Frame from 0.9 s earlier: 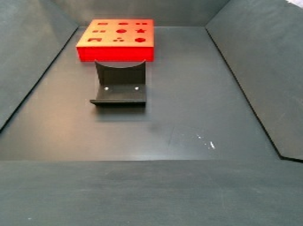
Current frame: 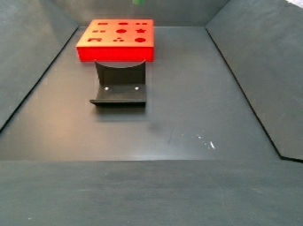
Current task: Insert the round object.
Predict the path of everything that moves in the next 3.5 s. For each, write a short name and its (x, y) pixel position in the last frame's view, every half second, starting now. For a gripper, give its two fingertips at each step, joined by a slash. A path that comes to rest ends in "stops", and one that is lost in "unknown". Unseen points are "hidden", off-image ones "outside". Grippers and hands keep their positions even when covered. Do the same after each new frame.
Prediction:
green cylinder peg: (138, 1) (131, 2) (130, 4) (127, 7) (121, 9) (117, 11) (120, 16) (121, 23)
robot gripper: outside outside outside outside outside (110, 4)/(122, 4) (112, 11)/(125, 11) (114, 20)/(126, 20)

